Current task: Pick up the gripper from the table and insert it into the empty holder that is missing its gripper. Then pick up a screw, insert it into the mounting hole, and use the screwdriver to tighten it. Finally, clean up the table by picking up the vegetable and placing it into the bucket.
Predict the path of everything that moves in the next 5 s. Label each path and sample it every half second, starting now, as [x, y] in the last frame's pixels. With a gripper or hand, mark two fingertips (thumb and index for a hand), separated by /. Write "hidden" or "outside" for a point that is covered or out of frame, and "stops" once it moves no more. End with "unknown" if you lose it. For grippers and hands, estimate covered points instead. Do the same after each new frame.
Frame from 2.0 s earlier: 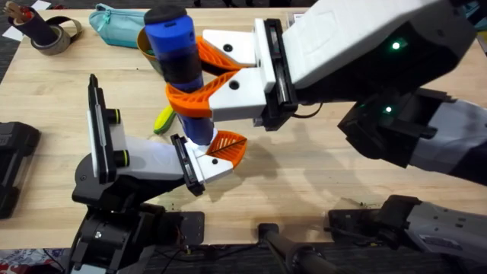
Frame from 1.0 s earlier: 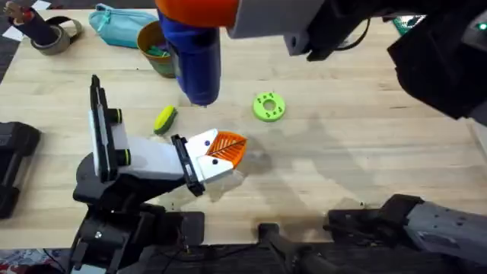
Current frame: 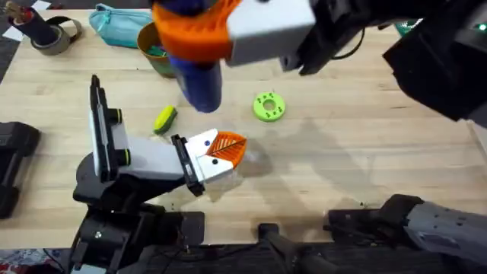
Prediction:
blue electric screwdriver: [186, 37] [174, 45] [178, 54] [185, 67] [183, 75] [182, 77] stops
right gripper: [153, 9]/[167, 0] [145, 47]/[160, 5] [160, 63]/[171, 19] [168, 75]/[177, 35] [166, 82]/[175, 44] [164, 84]/[173, 46] [162, 86]/[170, 49] stops

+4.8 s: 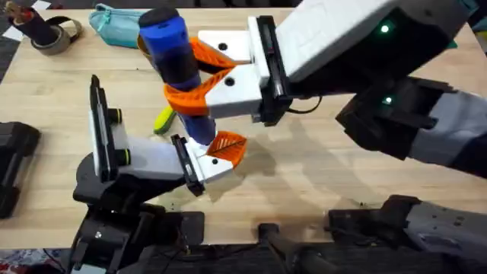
blue electric screwdriver: [181, 81] [181, 81] [229, 42] [289, 29] [345, 54] [354, 69] [342, 79] [333, 88] stops
left gripper: [246, 139]/[247, 141] [246, 139]/[247, 141] [246, 139]/[247, 141] [246, 138]/[247, 141] [245, 137]/[246, 139] [243, 132]/[247, 141] [236, 123]/[252, 148] [227, 109]/[252, 146] [203, 82]/[240, 111] [126, 63]/[201, 72] [132, 77]/[194, 89]
right gripper: [164, 87]/[173, 50] [164, 87]/[173, 50] [207, 33]/[224, 19] [263, 16]/[284, 7] [317, 51]/[337, 31] [326, 74]/[346, 54] [312, 91]/[336, 63] [307, 97]/[335, 64] [333, 56]/[368, 32] [382, 37]/[441, 27] [380, 65]/[440, 52]

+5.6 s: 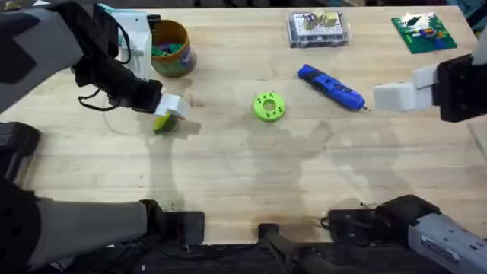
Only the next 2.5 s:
blue electric screwdriver: [333, 88] [333, 88] [333, 88] [333, 88] [322, 98] [306, 113]
left gripper: [139, 94]/[185, 109] [139, 94]/[185, 109] [138, 96]/[184, 110] [136, 96]/[181, 107] [136, 92]/[180, 100] [137, 91]/[179, 95]
right gripper: [378, 99]/[438, 82] [378, 99]/[438, 82] [374, 91]/[434, 76] [368, 86]/[426, 74] [365, 86]/[417, 78] [364, 86]/[412, 81]
person's hand: outside outside [353, 174]/[358, 162] [332, 131]/[343, 119] [306, 107]/[325, 90] [298, 135]/[319, 112]

